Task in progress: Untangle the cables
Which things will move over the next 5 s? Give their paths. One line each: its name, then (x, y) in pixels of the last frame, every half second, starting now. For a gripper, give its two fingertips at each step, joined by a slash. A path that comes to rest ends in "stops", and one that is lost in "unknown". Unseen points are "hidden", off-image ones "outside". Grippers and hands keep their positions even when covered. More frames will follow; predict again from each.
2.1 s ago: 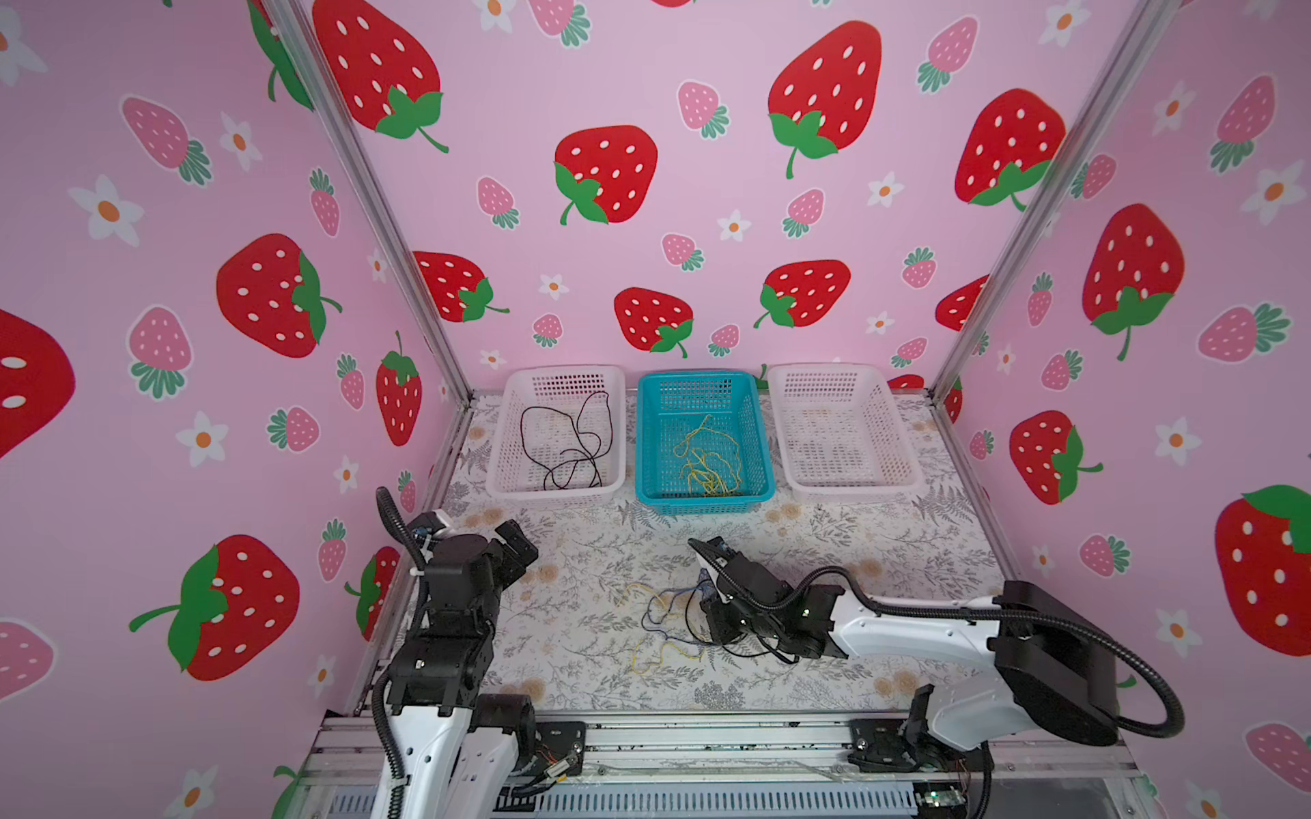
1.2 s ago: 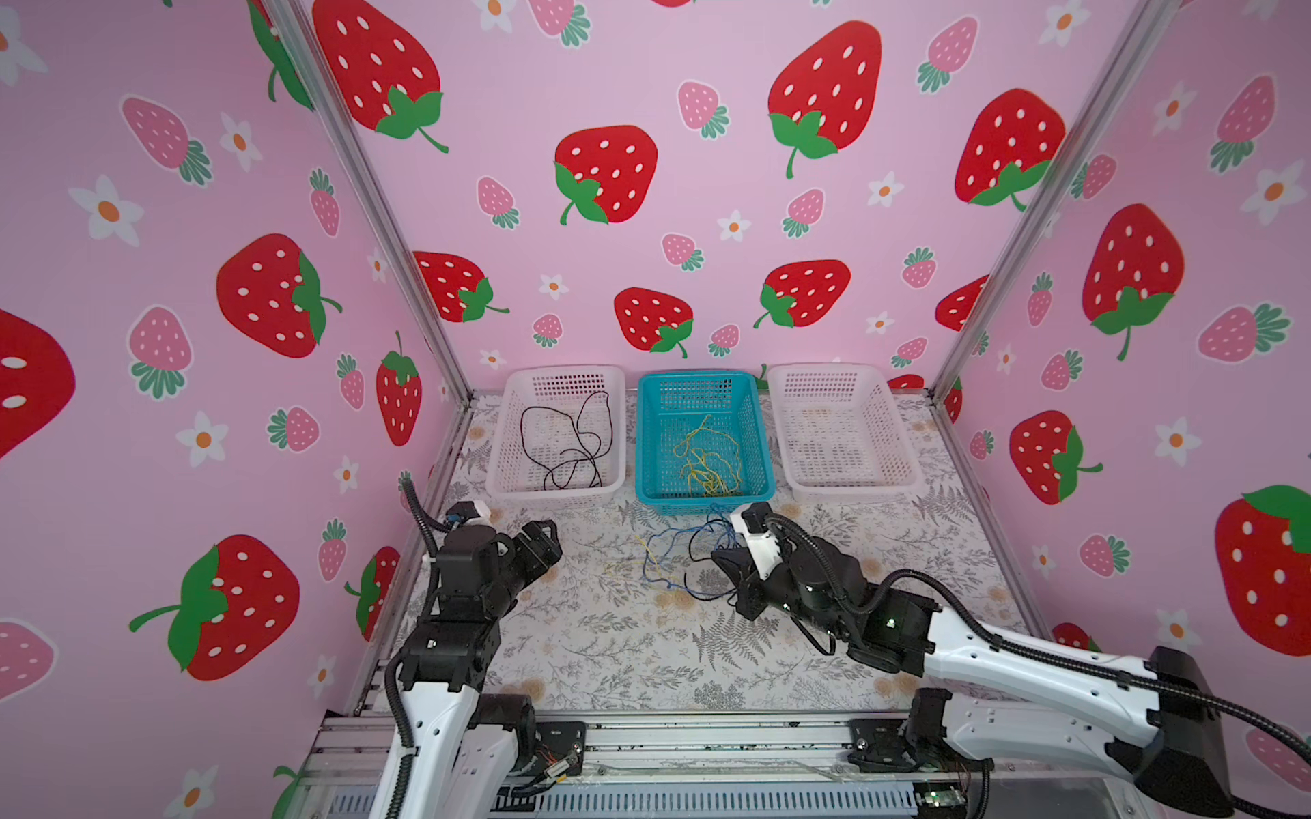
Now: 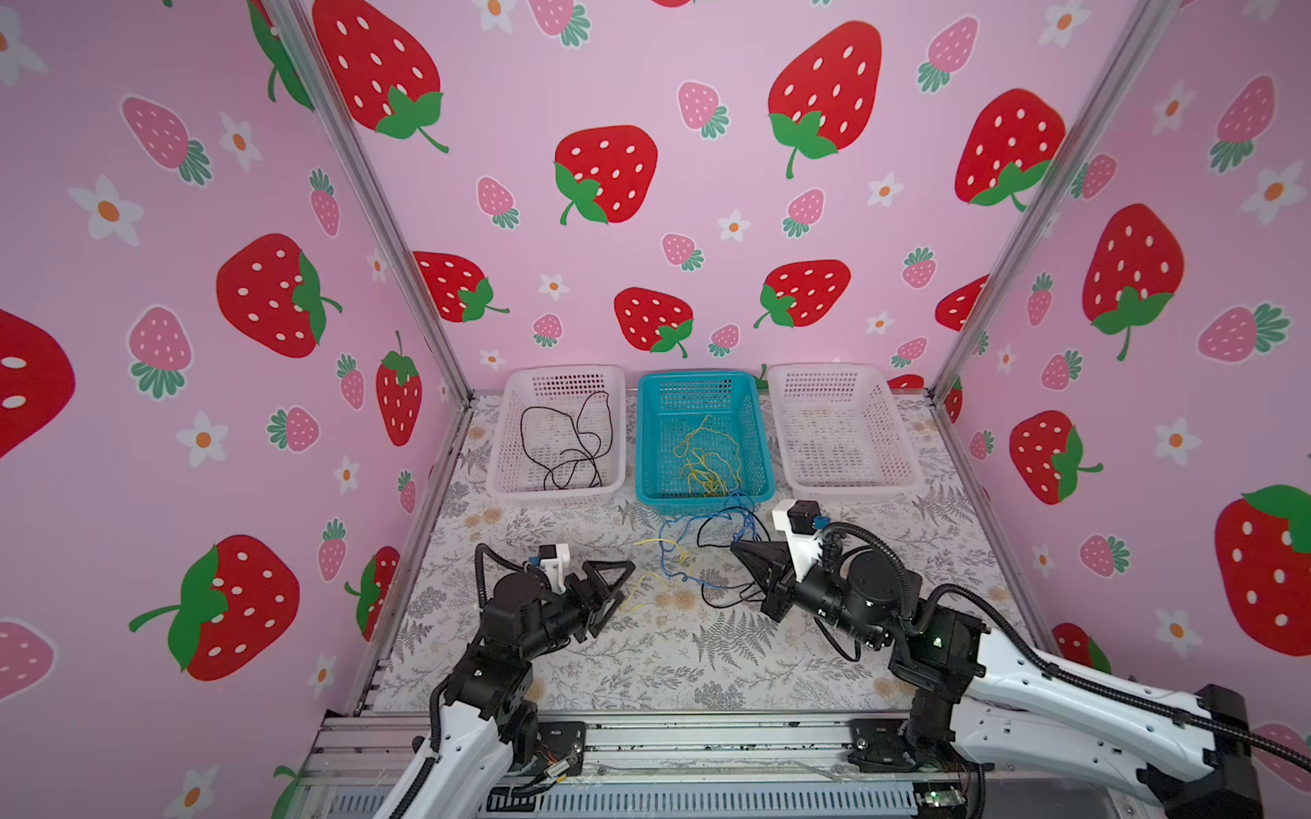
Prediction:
yellow cable: (664, 545) (663, 547) (662, 551) (664, 568) (669, 586) (676, 606) (683, 625) (688, 637) stops
blue cable: (699, 549) (699, 549) (699, 549) (700, 549) (703, 549) (709, 549) (715, 549) (719, 549) stops
blue cable: (740, 526) (740, 526) (740, 526) (741, 528) (745, 529) (751, 529) (757, 530) (762, 530) stops
robot's left gripper: (622, 594)/(632, 566) (636, 593)/(642, 575) (637, 591)/(640, 583) (638, 594)/(641, 581) (644, 599)/(646, 588) (643, 594)/(645, 583) (644, 603)/(647, 589) (645, 639)/(659, 621) (670, 643)/(688, 628) (680, 641)/(695, 630) (688, 638)/(696, 633)
robot's right gripper: (733, 545)/(733, 545) (733, 547)/(733, 547) (734, 548)/(734, 548) (734, 550)/(734, 550) (734, 550)/(734, 550) (734, 552)/(734, 552) (739, 550)/(739, 550) (751, 546)/(751, 546) (751, 548)/(751, 548) stops

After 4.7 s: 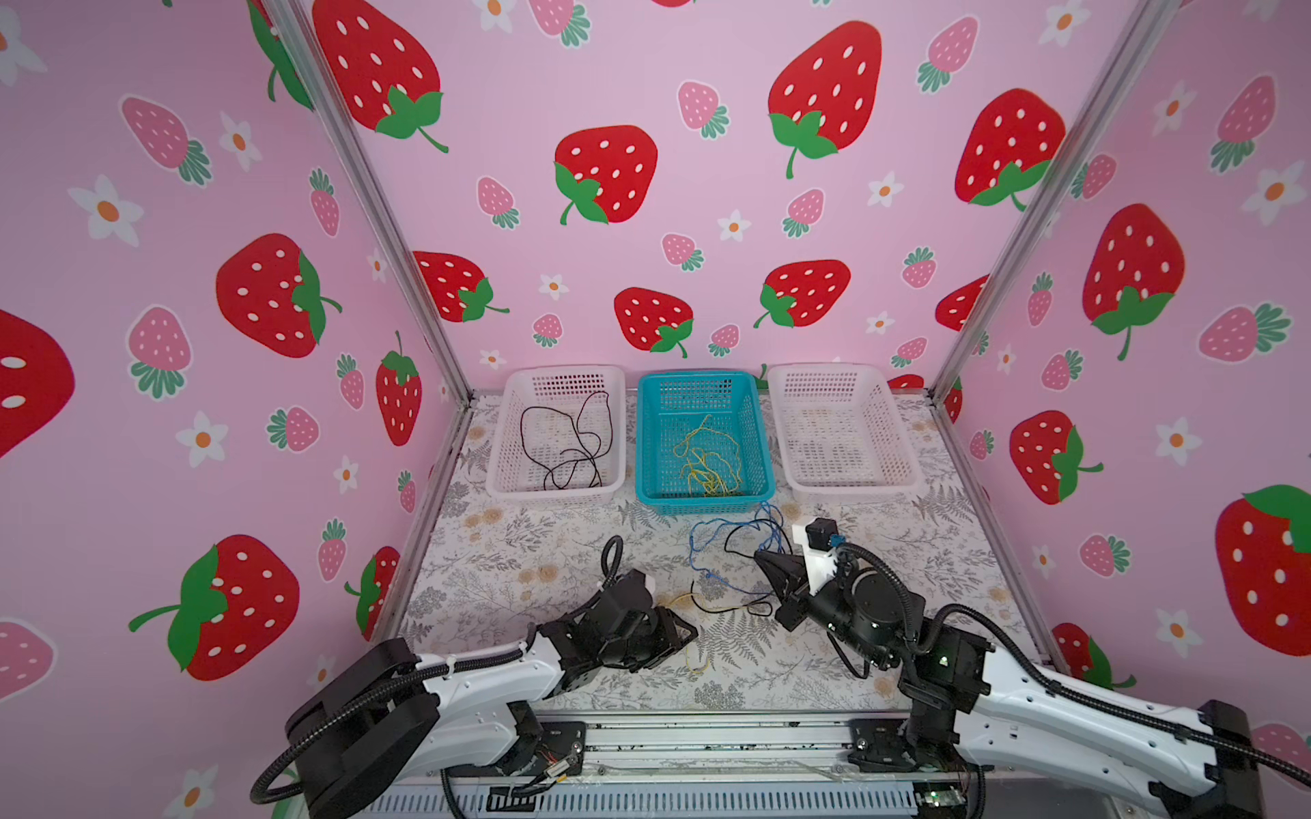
yellow cable: (688, 637) (688, 637) (699, 632) (684, 572) (686, 489) (699, 457) (701, 459) (695, 466) stops
black cable: (746, 565) (748, 567) (755, 566) (770, 561) (785, 562) (793, 569) (795, 574) (791, 575) (786, 575) stops
blue cable: (723, 551) (727, 551) (736, 549) (753, 547) (771, 548) (776, 554) (774, 560) (768, 561) (762, 561) stops
blue cable: (768, 534) (770, 536) (781, 535) (797, 533) (814, 535) (819, 542) (815, 549) (809, 551) (804, 550) stops
robot's left gripper: (683, 642)/(696, 633) (692, 636)/(696, 633) (700, 622)/(701, 621) (675, 580)/(676, 580) (672, 489)/(673, 489) (693, 453)/(694, 453) (689, 459)/(692, 458) (688, 453)/(697, 449) (702, 481)/(716, 476) (713, 562)/(729, 558) (706, 559)/(720, 553)
robot's right gripper: (756, 555)/(756, 555) (760, 555)/(760, 555) (767, 552)/(767, 552) (784, 547)/(784, 547) (801, 553)/(801, 553) (810, 561)/(810, 561) (806, 569)/(806, 569) (797, 571)/(797, 571) (795, 570)/(795, 570) (787, 568)/(787, 568) (784, 567)/(784, 567)

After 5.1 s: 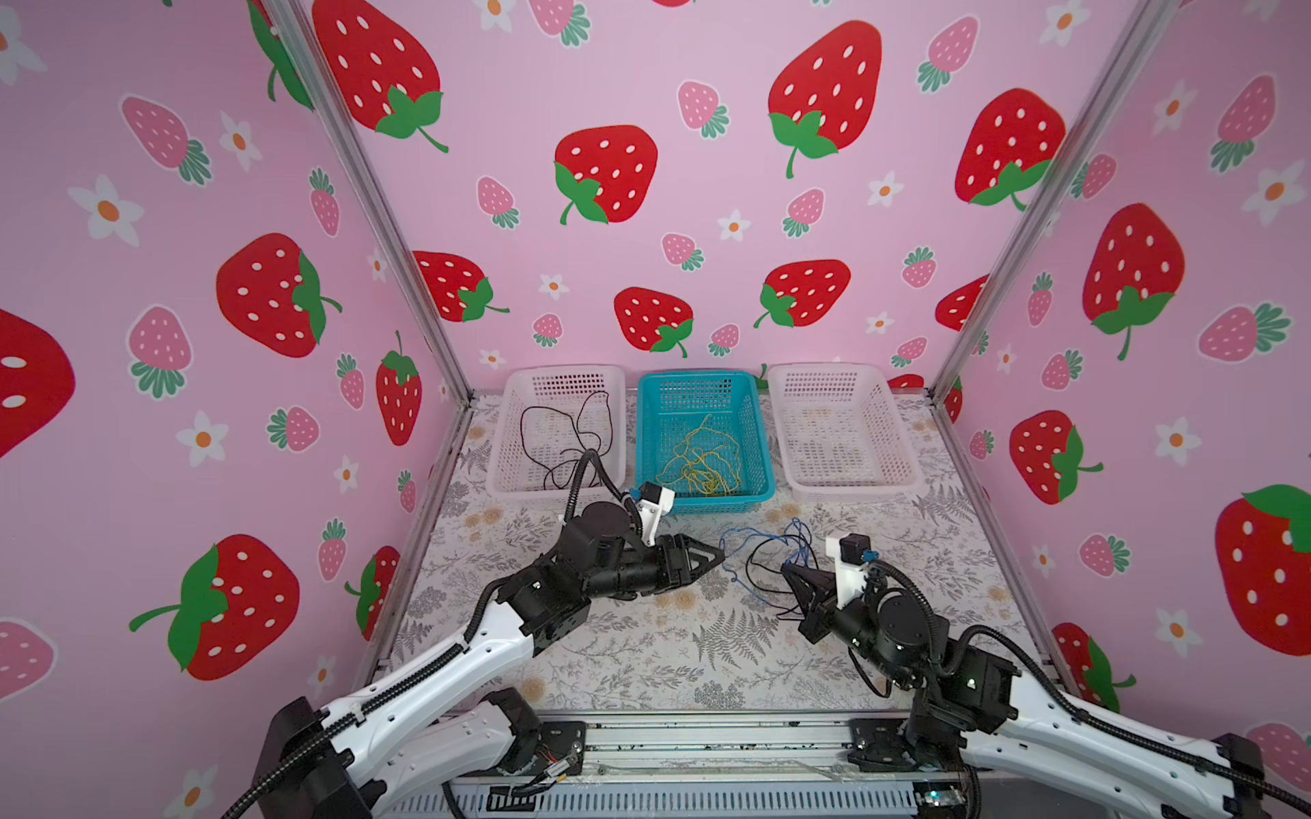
black cable: (778, 575) (778, 576) (778, 580) (775, 596) (763, 606) (758, 609) (752, 616) (750, 626) stops
blue cable: (754, 559) (754, 559) (753, 560) (746, 571) (736, 584) (727, 586) (721, 599) (719, 606) (721, 608) (721, 606) (713, 597)
blue cable: (795, 549) (795, 549) (794, 552) (789, 563) (775, 578) (768, 580) (758, 589) stops
robot's left gripper: (709, 563)/(724, 557) (722, 570)/(735, 567) (728, 568)/(730, 568) (709, 564)/(710, 564) (697, 578)/(699, 578) (689, 583)/(690, 583) (682, 586)/(684, 586) stops
robot's right gripper: (784, 567)/(784, 567) (783, 568)/(783, 568) (783, 568)/(783, 568) (778, 578)/(781, 577) (766, 588)/(788, 576) (757, 584)/(779, 574) (746, 605)/(762, 593) (736, 628)/(742, 610) (757, 590)/(773, 580) (768, 595)/(778, 591) (759, 584)/(762, 583)

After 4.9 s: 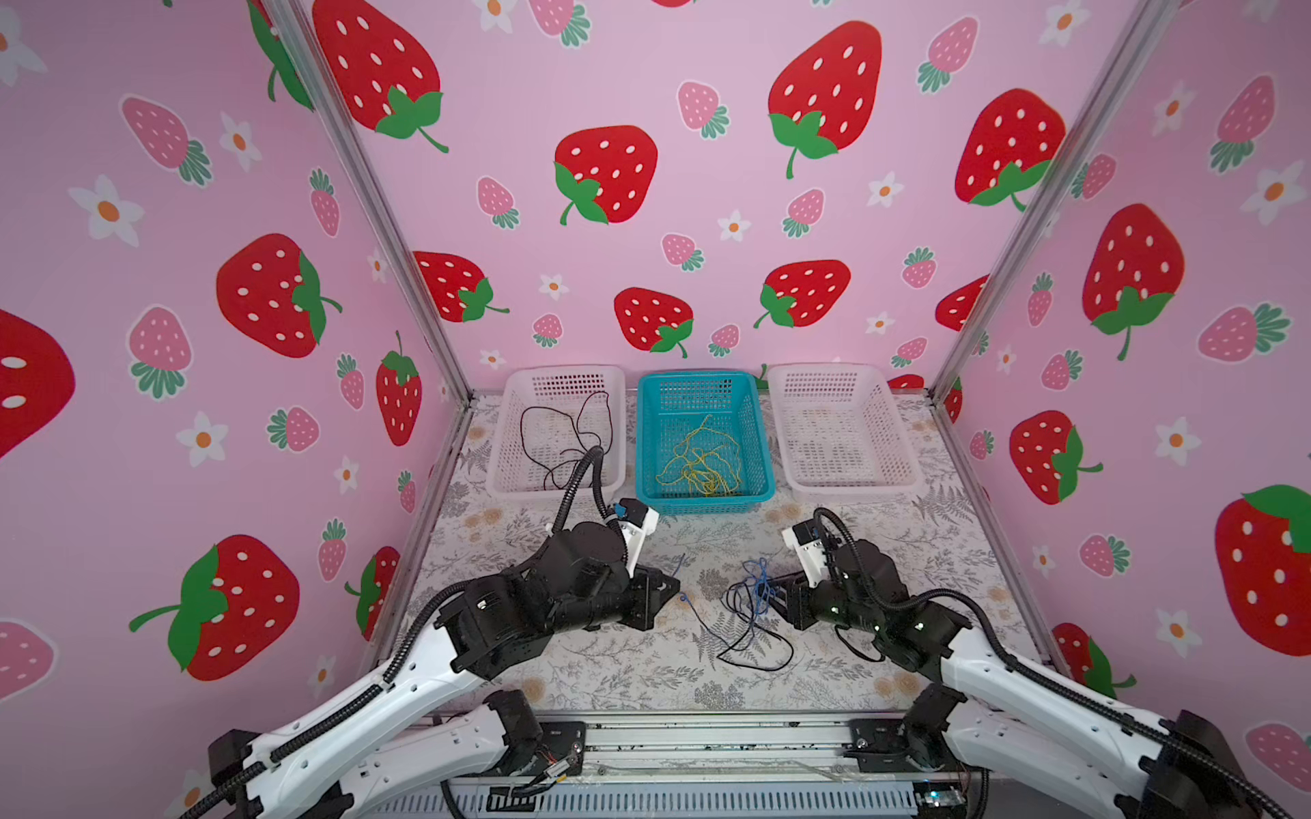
black cable: (752, 627) (709, 608) (704, 602) (705, 600) (699, 600) (694, 602) (709, 590) (750, 526) (740, 479) (648, 416) (557, 381)
blue cable: (721, 606) (682, 560) (678, 551) (684, 551) (690, 551) (688, 551) (682, 557) (672, 584) (670, 592) (653, 610) (645, 616)
robot's left gripper: (677, 586)/(679, 586) (629, 564)/(631, 564) (599, 546)/(600, 547) (631, 553)/(632, 553) (640, 552)/(642, 552) (639, 555)/(640, 555) (635, 558)/(636, 558) (631, 579)/(633, 579) (630, 590)/(631, 590) (609, 610)/(611, 610) (601, 616)/(603, 616)
robot's right gripper: (757, 589)/(764, 586) (775, 584)/(776, 584) (783, 595)/(788, 595) (767, 571)/(787, 560) (728, 623)/(737, 603) (709, 627)/(713, 620) (730, 596)/(730, 596) (783, 540)/(784, 539) (755, 481)/(755, 481) (640, 397)/(640, 396) (566, 359)/(566, 359)

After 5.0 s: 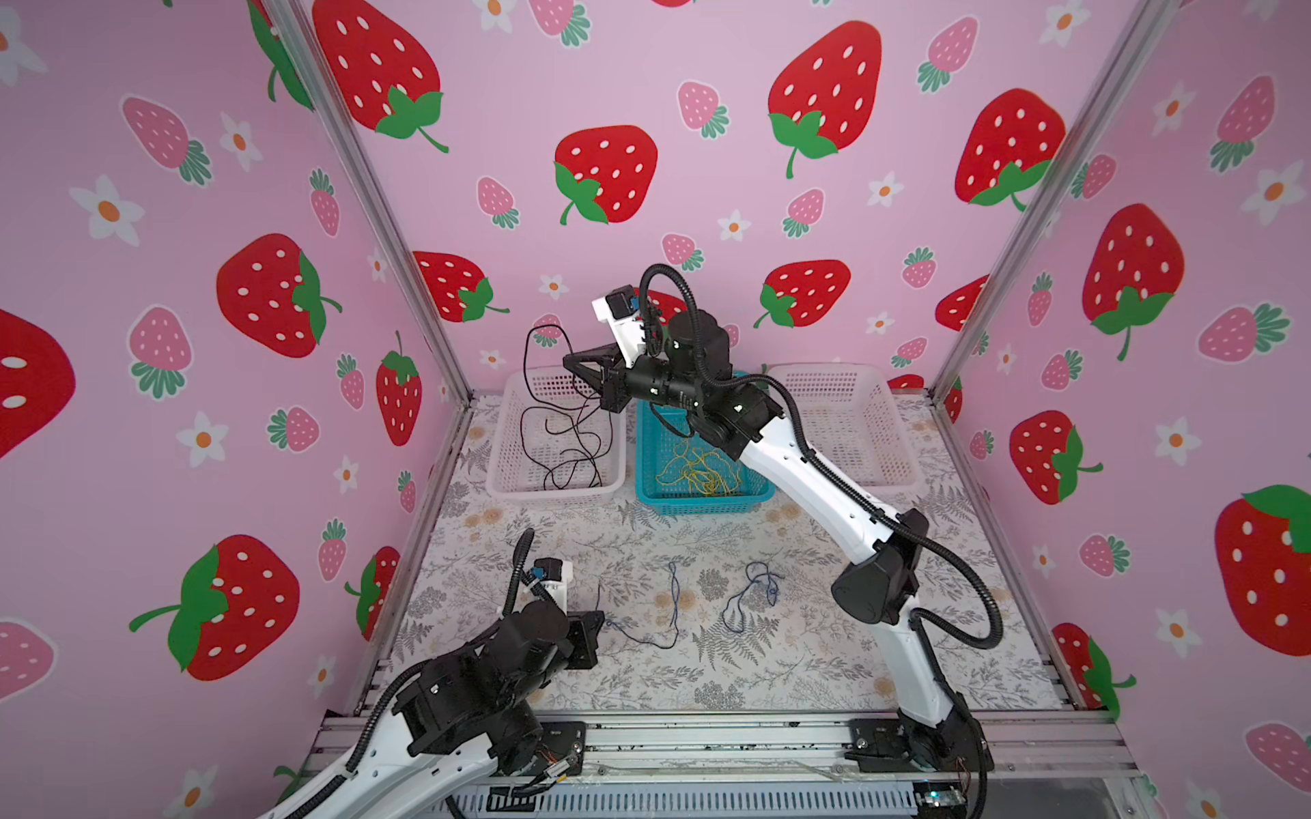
black cable: (557, 381) (564, 415) (567, 440) (567, 450) stops
blue cable: (645, 616) (645, 616) (645, 616) (645, 616) (649, 605) (721, 529) (817, 450) (824, 458) (829, 464) stops
robot's left gripper: (601, 616)/(603, 616) (601, 618)/(602, 618) (601, 619)/(603, 619) (602, 619)/(603, 619) (604, 606)/(606, 606) (665, 519)/(667, 519) (777, 423)/(778, 423) (807, 433)/(809, 433) (809, 433)/(826, 434) (760, 388)/(800, 401) (639, 450)/(697, 467)
robot's right gripper: (566, 359)/(567, 359) (564, 401)/(564, 401) (569, 419)/(570, 419) (579, 438)/(592, 429) (659, 427)/(699, 403) (816, 501)/(870, 491) (907, 532)/(964, 536) (920, 538)/(974, 543) (908, 542)/(961, 544) (829, 544)/(880, 539) (769, 582)/(807, 575)

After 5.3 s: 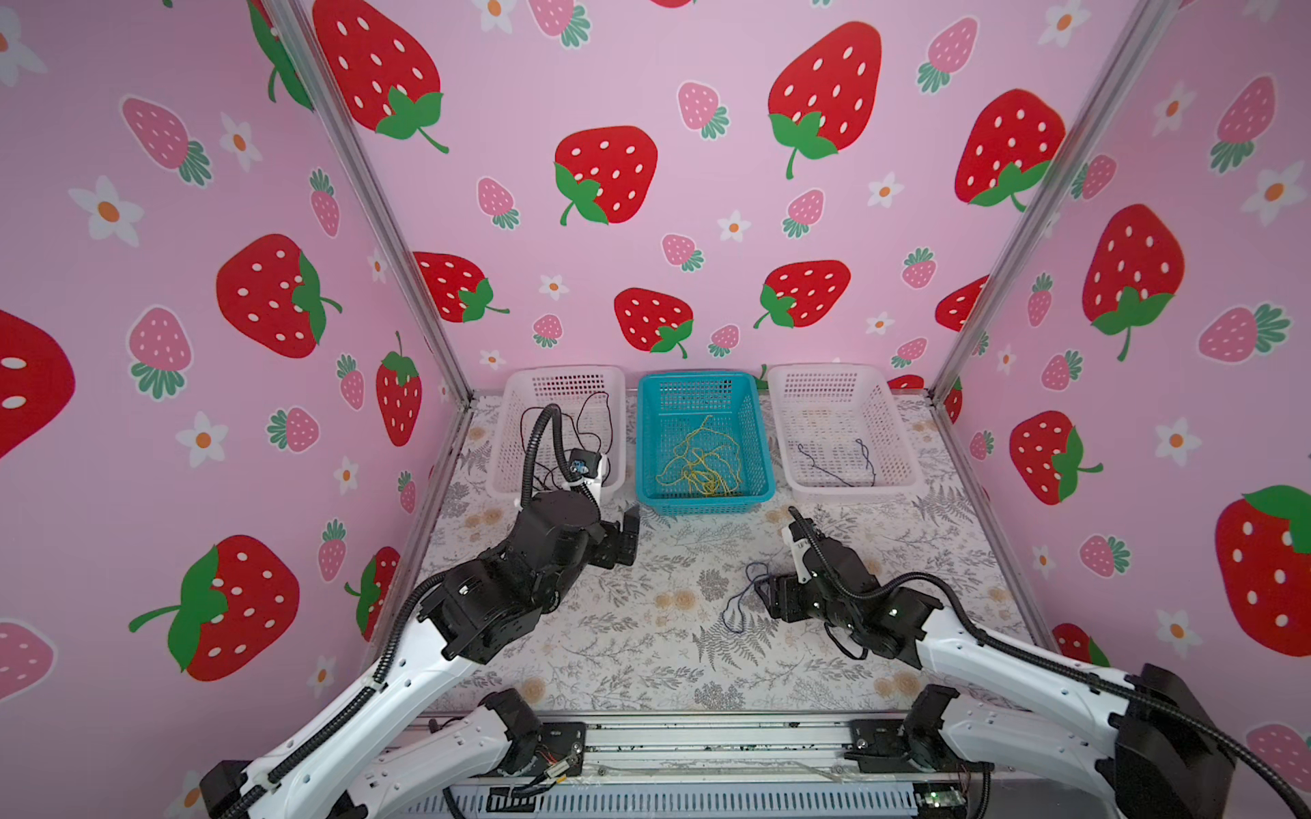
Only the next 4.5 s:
blue cable: (752, 596) (752, 596) (753, 595) (778, 523) (814, 454) (828, 454) (826, 463) stops
robot's left gripper: (576, 495)/(637, 510) (534, 525)/(597, 533) (537, 527)/(599, 536) (537, 529)/(599, 539) (542, 530)/(603, 542) (543, 531)/(604, 543) (539, 531)/(600, 540) (516, 542)/(577, 538) (490, 531)/(544, 517) (506, 523)/(556, 514)
robot's right gripper: (756, 587)/(784, 581) (753, 593)/(771, 589) (765, 589)/(765, 589) (780, 523)/(780, 523) (855, 421)/(856, 421) (848, 429)/(855, 431) (861, 412)/(905, 423) (885, 489)/(942, 499) (874, 503)/(927, 512) (877, 496)/(929, 504)

